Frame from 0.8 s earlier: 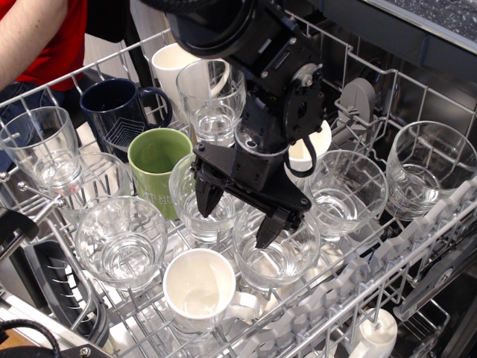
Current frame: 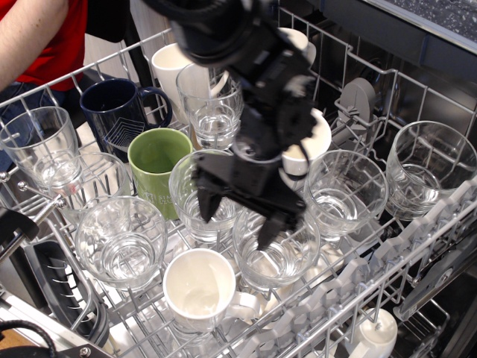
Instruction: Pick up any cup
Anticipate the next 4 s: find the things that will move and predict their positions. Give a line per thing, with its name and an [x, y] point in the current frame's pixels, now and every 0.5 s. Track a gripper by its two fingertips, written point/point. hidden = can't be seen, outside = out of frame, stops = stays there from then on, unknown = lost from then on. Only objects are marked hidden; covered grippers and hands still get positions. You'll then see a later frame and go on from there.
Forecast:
white ceramic mug: [204, 292] [204, 292] [204, 292] [204, 292] [204, 292] [204, 291] [203, 289] [193, 289] [186, 280]
black robot gripper: [206, 221]/[262, 249] [196, 249]/[250, 273] [193, 273]/[246, 293] [199, 286]/[250, 305] [210, 295]/[256, 312] [221, 299]/[251, 311] [224, 303]/[238, 307] [208, 291]/[224, 296] [199, 274]/[216, 282]

